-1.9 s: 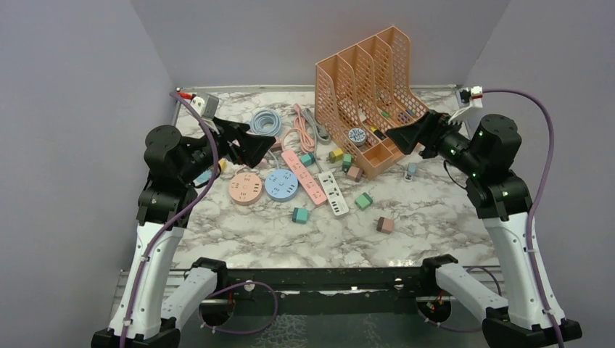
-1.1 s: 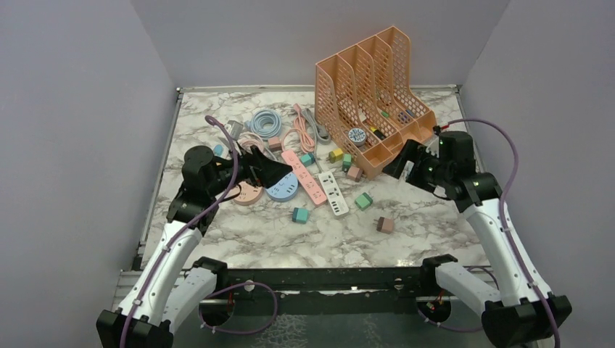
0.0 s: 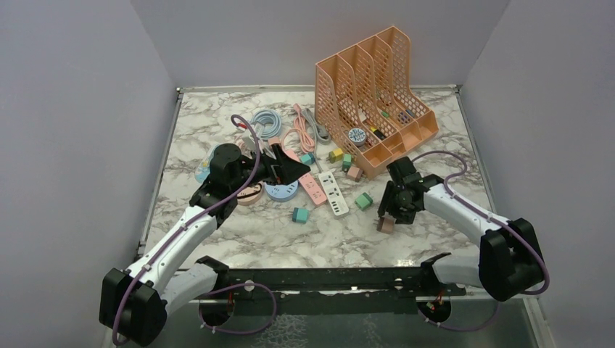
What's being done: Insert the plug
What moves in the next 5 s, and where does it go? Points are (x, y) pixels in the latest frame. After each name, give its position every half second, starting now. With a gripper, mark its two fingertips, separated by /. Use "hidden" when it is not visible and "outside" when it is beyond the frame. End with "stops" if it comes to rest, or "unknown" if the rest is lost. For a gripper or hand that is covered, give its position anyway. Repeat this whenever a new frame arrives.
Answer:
pink plug adapter: (385, 225) (383, 224) (382, 229) (378, 231) (350, 202) (340, 188) (340, 179) (342, 165) (342, 158) (341, 155) (340, 162)
robot's left gripper: (293, 166)/(310, 167) (294, 168)/(310, 169) (295, 173)/(312, 173) (300, 179)/(316, 178) (326, 203)/(342, 204) (332, 191)/(338, 191) (332, 188)/(336, 188) (336, 169)/(339, 168) (338, 162)/(340, 160) (338, 159)/(339, 157) (318, 165)/(323, 160)
robot's right gripper: (381, 215)/(396, 221) (378, 215)/(391, 220) (373, 219)/(390, 225) (372, 225)/(384, 229) (340, 189)/(350, 194) (330, 179)/(338, 184) (326, 178)/(341, 189) (340, 168)/(345, 175) (343, 159)/(342, 162) (341, 154)/(340, 156) (337, 155)/(340, 157)

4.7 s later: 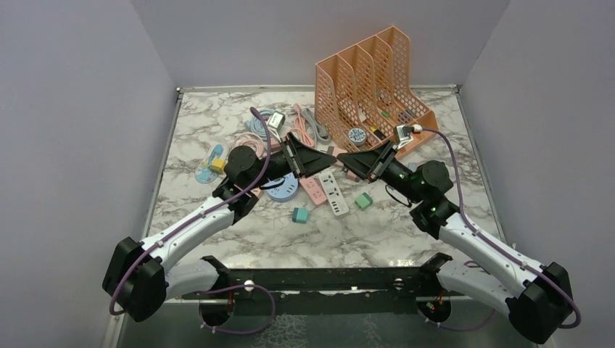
pink plug adapter: (340, 154) (339, 167) (338, 176) (335, 174) (332, 175) (332, 175) (332, 175) hidden (332, 175) stops
robot's left gripper: (335, 160)/(336, 158) (299, 167)/(312, 164) (269, 166)/(294, 165) (266, 177)/(292, 177) (267, 179)/(292, 178) (267, 179)/(293, 179) (267, 179)/(292, 179) (266, 180)/(292, 180) (281, 198)/(300, 197) (285, 217)/(303, 215) (291, 215)/(309, 215)
robot's right gripper: (339, 154)/(339, 156) (334, 156)/(339, 156) (337, 175)/(344, 174) (334, 172)/(340, 170) (332, 175)/(338, 173) (328, 175)/(335, 172) (328, 178)/(335, 175) (330, 182)/(345, 177) (329, 194)/(344, 190) (325, 208)/(339, 207) (329, 209)/(342, 209)

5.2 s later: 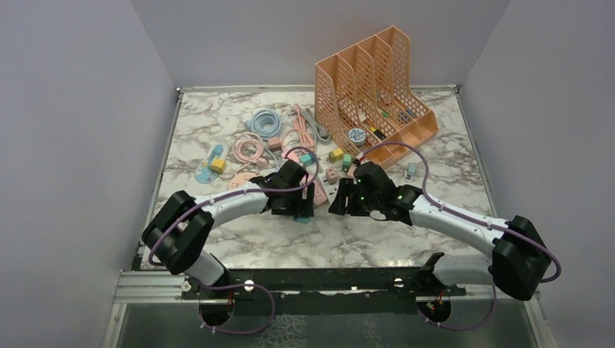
teal plug adapter: (302, 216) (303, 216) (308, 209) (313, 199) hidden (327, 170) (325, 174) (323, 177) (322, 179) (323, 179) hidden
robot's left gripper: (290, 213)/(312, 215) (296, 212)/(312, 214) (303, 201)/(319, 200) (314, 194)/(329, 188) (315, 191)/(332, 184) (303, 172)/(325, 175) (312, 168)/(324, 190) (319, 177)/(323, 190) (317, 177)/(322, 190) (307, 168)/(320, 192) (274, 176)/(299, 184)
robot's right gripper: (330, 209)/(344, 210) (332, 211)/(345, 212) (323, 207)/(335, 208) (316, 196)/(324, 198) (320, 190)/(324, 192) (324, 180)/(328, 181) (321, 181)/(325, 183) (319, 182)/(326, 185) (317, 183)/(324, 185) (321, 182)/(327, 182) (340, 183)/(346, 181)

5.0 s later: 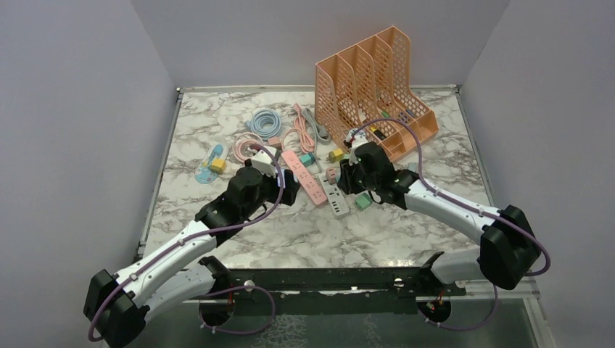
robot's left gripper: (275, 176)/(299, 184) (269, 178)/(295, 183) (270, 180)/(296, 185) (268, 178)/(296, 183) (267, 180)/(295, 182) (265, 178)/(293, 178) (261, 175)/(289, 174) (274, 168)/(300, 170) (280, 172)/(304, 174) (284, 177)/(308, 180) (294, 179)/(316, 182)
robot's right gripper: (340, 183)/(346, 181) (339, 190)/(345, 187) (338, 189)/(344, 187) (337, 188)/(343, 186) (335, 191)/(342, 188) (336, 190)/(343, 187) (344, 190)/(361, 187) (363, 190)/(383, 194) (358, 195)/(375, 203) (361, 196)/(373, 202) (362, 185)/(372, 192)

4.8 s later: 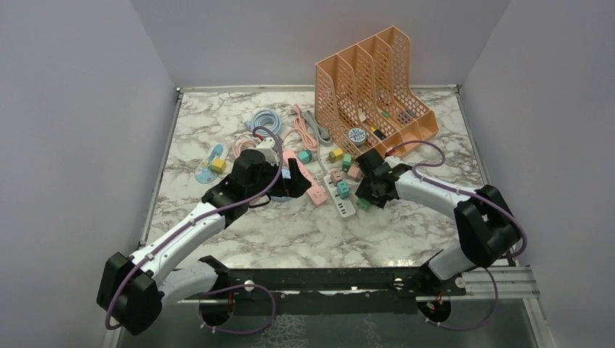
green plug adapter: (363, 203) (359, 187) (355, 172) (350, 164) (345, 168) hidden hidden (275, 184) stops
robot's left gripper: (288, 180)/(311, 184) (307, 175)/(328, 179) (337, 169)/(355, 173) (344, 167)/(358, 168) (342, 173)/(348, 173) (284, 177)/(291, 175) (271, 185)/(277, 182) stops
robot's right gripper: (361, 195)/(372, 201) (362, 173)/(370, 183) (357, 165)/(360, 177) (353, 161)/(355, 175) (348, 159)/(354, 179) (362, 167)/(375, 184) (371, 169)/(386, 181) stops

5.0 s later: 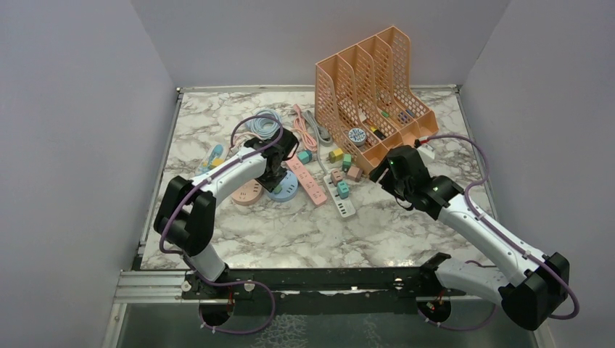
robot's left gripper: (272, 188)/(277, 183) (273, 190)/(277, 185) (274, 191)/(278, 187) (263, 193)/(281, 180) (263, 167)/(285, 163) (277, 152)/(304, 159) (285, 150)/(311, 157) (292, 158)/(315, 162) (291, 159)/(314, 161) stops
robot's right gripper: (373, 173)/(389, 184) (373, 173)/(390, 184) (375, 173)/(391, 184) (376, 173)/(395, 185) (374, 168)/(395, 175) (393, 162)/(412, 171) (388, 158)/(401, 162) (342, 159)/(354, 159) (344, 159)/(354, 160) (342, 159)/(348, 160) (339, 154)/(352, 155)

